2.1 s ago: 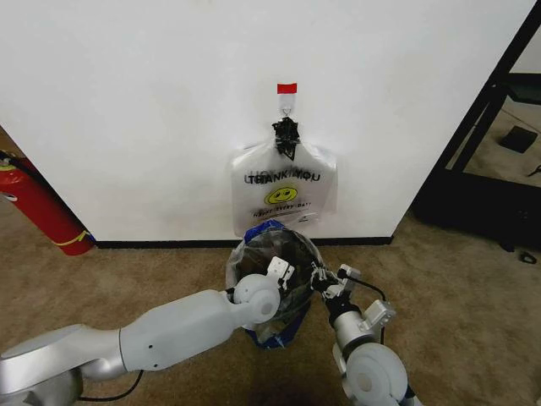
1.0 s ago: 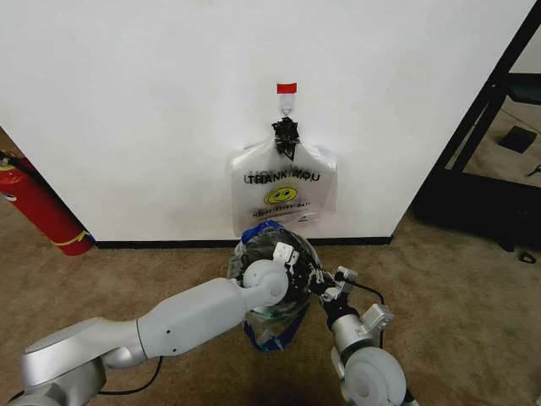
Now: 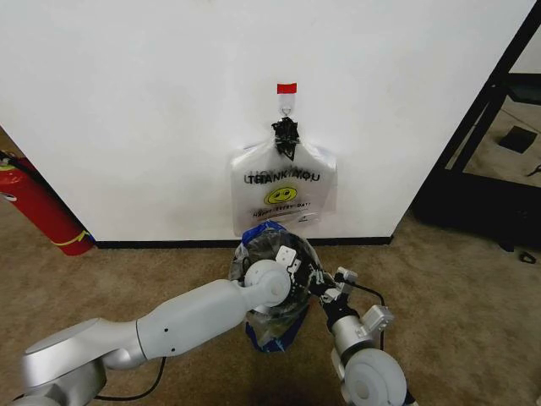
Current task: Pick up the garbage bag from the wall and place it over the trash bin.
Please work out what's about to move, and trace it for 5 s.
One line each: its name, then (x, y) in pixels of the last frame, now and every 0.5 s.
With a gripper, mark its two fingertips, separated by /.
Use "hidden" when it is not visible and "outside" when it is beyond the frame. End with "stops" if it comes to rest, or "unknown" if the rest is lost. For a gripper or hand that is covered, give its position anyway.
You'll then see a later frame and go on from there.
robot's left gripper: (280, 280)/(306, 291) (277, 273)/(304, 284) (273, 265)/(293, 272) (264, 243)/(287, 248) (254, 217)/(282, 220) (260, 227)/(279, 230) (269, 229)/(273, 230) (267, 227)/(267, 227) (251, 225)/(251, 225) (236, 216)/(236, 216) (240, 228)/(258, 237)
robot's right gripper: (310, 257)/(310, 257) (310, 257)/(309, 257) (313, 253)/(313, 253) (315, 257)/(314, 257) (311, 259)/(311, 259) (311, 261)/(310, 261) (310, 261)/(310, 261) (308, 263)/(308, 262) (311, 261)/(310, 261) (314, 258)/(314, 258) (321, 258)/(321, 258)

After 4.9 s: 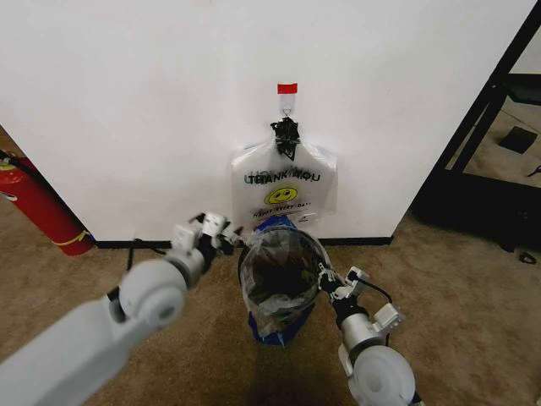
robot's left gripper: (231, 224)/(244, 229) (251, 244)/(277, 262) (254, 245)/(266, 253) (254, 244)/(254, 244) (229, 230)/(229, 231) (219, 249)/(219, 249) (217, 230)/(226, 232) (225, 229)/(253, 238) (223, 236)/(243, 241) (229, 237)/(230, 238) (219, 244)/(219, 244)

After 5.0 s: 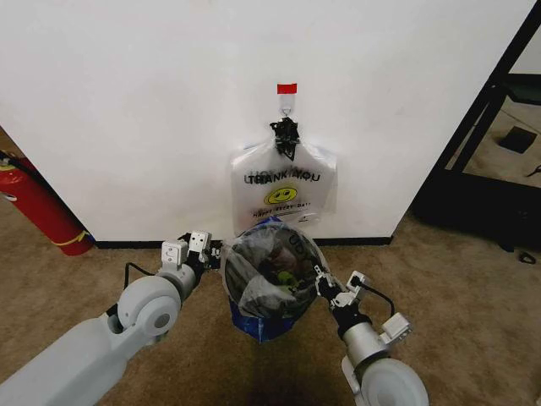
clear plastic garbage bag with smiley print: (274, 269) (281, 255) (282, 259) (298, 252) (308, 249) (306, 249) (303, 249) (300, 252) (297, 255) (298, 257) (296, 263)
round trash bin with blue covering: (272, 277) (277, 269) (281, 271) (296, 264) (304, 260) (303, 260) (301, 260) (299, 262) (298, 264) (298, 266) (297, 272)
robot's left gripper: (219, 244)/(219, 244) (227, 261)/(227, 261) (217, 239)/(228, 242) (217, 260)/(246, 256) (248, 290)/(273, 277) (257, 292)/(276, 283) (266, 283)/(271, 281) (267, 288)/(267, 288) (264, 302)/(264, 302) (262, 302)/(270, 300) (233, 273)/(258, 271)
robot's right gripper: (315, 258)/(314, 258) (327, 247)/(326, 247) (326, 253)/(326, 253) (352, 247)/(352, 247) (354, 250)/(354, 250) (352, 248)/(352, 248) (352, 249)/(351, 248) (350, 249)/(350, 249) (344, 253)/(344, 253) (340, 258)/(340, 258) (339, 261)/(339, 261)

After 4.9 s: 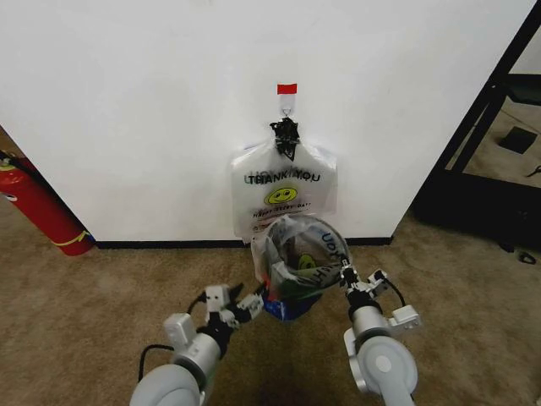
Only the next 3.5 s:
clear plastic garbage bag with smiley print: (298, 258) (287, 282) (283, 293) (290, 293) (297, 293) (300, 295) stops
round trash bin with blue covering: (299, 267) (286, 292) (285, 299) stops
robot's left gripper: (242, 286)/(264, 284) (216, 257)/(248, 253) (208, 251)/(241, 248) (209, 252)/(242, 249) (210, 258)/(244, 256) (212, 264)/(246, 262) (196, 255)/(233, 258) (169, 263)/(207, 264)
robot's right gripper: (343, 257)/(343, 257) (326, 277)/(326, 277) (327, 283)/(322, 278) (339, 294)/(324, 279) (369, 302)/(346, 288) (415, 294)/(395, 278) (450, 311)/(408, 299) (450, 315)/(402, 301)

